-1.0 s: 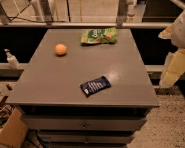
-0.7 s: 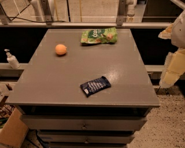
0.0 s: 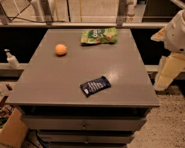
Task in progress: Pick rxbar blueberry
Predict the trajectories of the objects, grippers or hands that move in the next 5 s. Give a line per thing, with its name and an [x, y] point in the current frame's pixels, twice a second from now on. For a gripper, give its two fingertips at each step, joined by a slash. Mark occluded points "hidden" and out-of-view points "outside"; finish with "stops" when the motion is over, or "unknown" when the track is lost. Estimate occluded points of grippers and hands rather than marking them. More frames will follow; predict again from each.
dark blue RXBAR blueberry bar: [96, 86] [96, 86] [96, 86] [96, 86] [96, 86] [96, 86] [96, 86] [102, 81] [108, 79] [111, 78] [112, 80]
robot gripper: [158, 89]/[152, 38] [141, 95]/[132, 45] [123, 101]/[114, 53] [112, 103]/[104, 58] [104, 103]/[99, 62] [102, 98]/[99, 69] [103, 91]/[102, 79] [109, 85]/[108, 75] [115, 82]/[114, 74] [117, 75]/[117, 72] [119, 75]/[118, 71]

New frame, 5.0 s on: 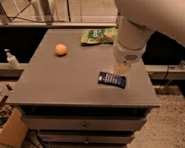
dark blue RXBAR blueberry bar: [112, 80] [112, 80] [112, 80] [112, 80] [112, 80] [112, 80] [112, 80] [112, 80] [112, 80] [113, 77] [115, 74]
robot gripper: [119, 75]/[118, 71] [118, 76]/[117, 72] [116, 77]/[116, 73] [124, 92]/[119, 58] [124, 92]/[120, 53] [121, 90]/[119, 53] [118, 90]/[118, 58] [116, 90]/[116, 64] [115, 87]/[115, 72] [116, 83]/[116, 72] [118, 79]/[118, 70]

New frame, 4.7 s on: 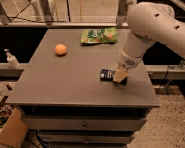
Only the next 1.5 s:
dark blue RXBAR blueberry bar: [114, 77] [116, 72] [116, 71] [116, 70]
robot gripper: [116, 82]/[117, 72] [119, 78]/[119, 68] [119, 76]/[119, 66] [119, 75]/[119, 66]

